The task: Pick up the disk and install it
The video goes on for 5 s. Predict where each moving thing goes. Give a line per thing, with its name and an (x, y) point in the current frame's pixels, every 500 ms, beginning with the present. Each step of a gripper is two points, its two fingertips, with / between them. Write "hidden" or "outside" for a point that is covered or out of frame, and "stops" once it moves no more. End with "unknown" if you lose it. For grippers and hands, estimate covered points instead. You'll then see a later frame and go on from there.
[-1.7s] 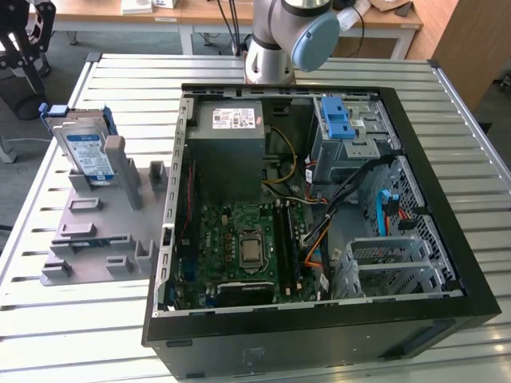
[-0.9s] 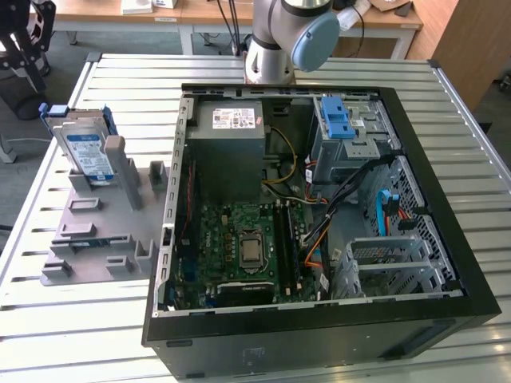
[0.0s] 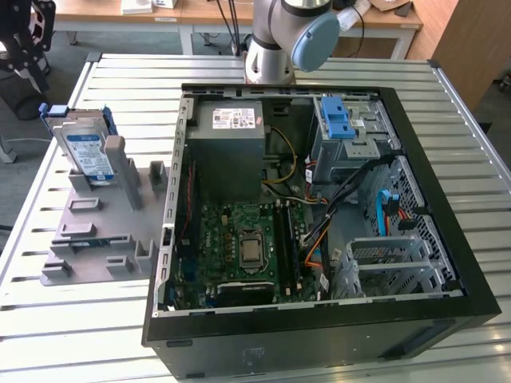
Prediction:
black two-finger gripper: (44, 92)/(48, 73) (45, 92)/(47, 73) (45, 93)/(47, 73) (46, 93)/(46, 73) (47, 94)/(47, 74) (47, 95)/(47, 74) (48, 97)/(47, 75) (49, 98)/(48, 77) (50, 99)/(49, 78) (50, 100)/(51, 81) (50, 103)/(54, 85)

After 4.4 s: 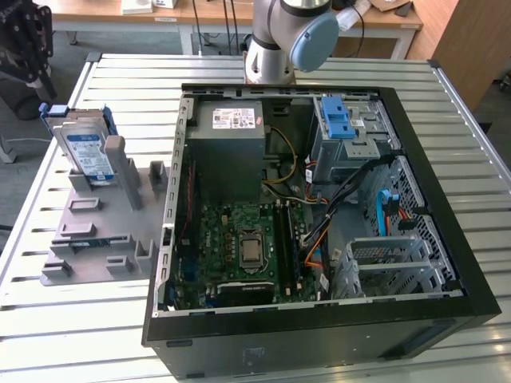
black two-finger gripper: (50, 100)/(50, 80) (50, 103)/(53, 84) (50, 107)/(56, 88) (50, 112)/(58, 94) (51, 117)/(60, 99) (52, 122)/(62, 104) (53, 126)/(64, 108) (54, 129)/(65, 111) (56, 132)/(66, 114) (57, 134)/(67, 116) (59, 136)/(68, 118)

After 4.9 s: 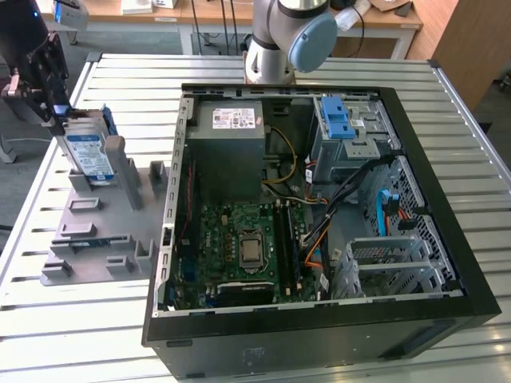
black two-finger gripper: (58, 136)/(68, 117) (60, 138)/(69, 120) (62, 141)/(70, 122) (62, 142)/(70, 124) (62, 143)/(70, 126) (63, 142)/(68, 129) (64, 141)/(68, 131) (65, 141)/(68, 131) (64, 141)/(68, 131) (63, 140)/(67, 130) (62, 138)/(65, 127)

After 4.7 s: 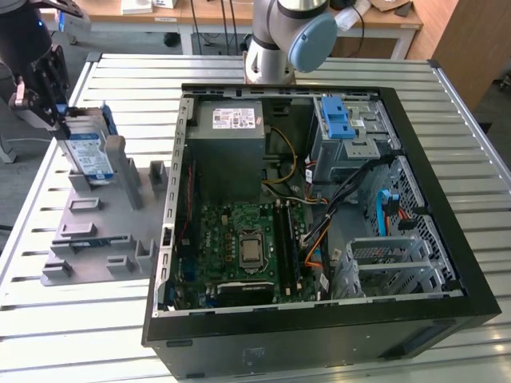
hard disk in blue caddy: (87, 145) (86, 142) (85, 140) (84, 137) (82, 133) (81, 129) (79, 126) (77, 122) (76, 117) (74, 113) (72, 108)
black two-finger gripper: (63, 140)/(66, 129) (61, 136)/(65, 126) (60, 133)/(63, 122) (58, 129)/(61, 119) (56, 125)/(59, 114) (53, 120)/(56, 110) (51, 116)/(54, 106) (48, 111)/(52, 101) (46, 107)/(49, 96) (43, 102)/(46, 92) (40, 97)/(43, 87)

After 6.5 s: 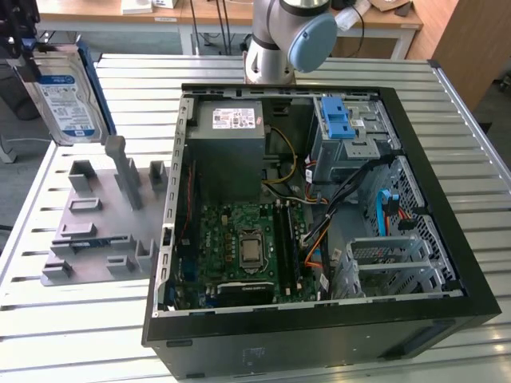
hard disk in blue caddy: (66, 94) (64, 89) (62, 83) (60, 78) (58, 72) (56, 66) (53, 61) (51, 57) (49, 52) (47, 47) (44, 40)
black two-finger gripper: (32, 81)/(35, 71) (29, 75)/(32, 65) (26, 69)/(29, 59) (23, 63)/(26, 53) (20, 57)/(23, 46) (16, 50)/(19, 40) (13, 44)/(16, 33) (10, 39)/(13, 28) (7, 34)/(10, 23) (4, 28)/(7, 18) (1, 20)/(4, 10)

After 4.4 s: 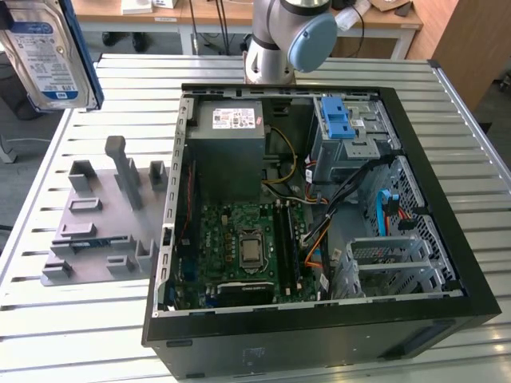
hard disk in blue caddy: (48, 49) (45, 42) (42, 35) (39, 28) (36, 21) (34, 17) (33, 14) (31, 12) stops
black two-finger gripper: (5, 30)/(8, 19) (2, 22)/(5, 11) (0, 17)/(2, 6) outside outside outside outside outside outside outside outside

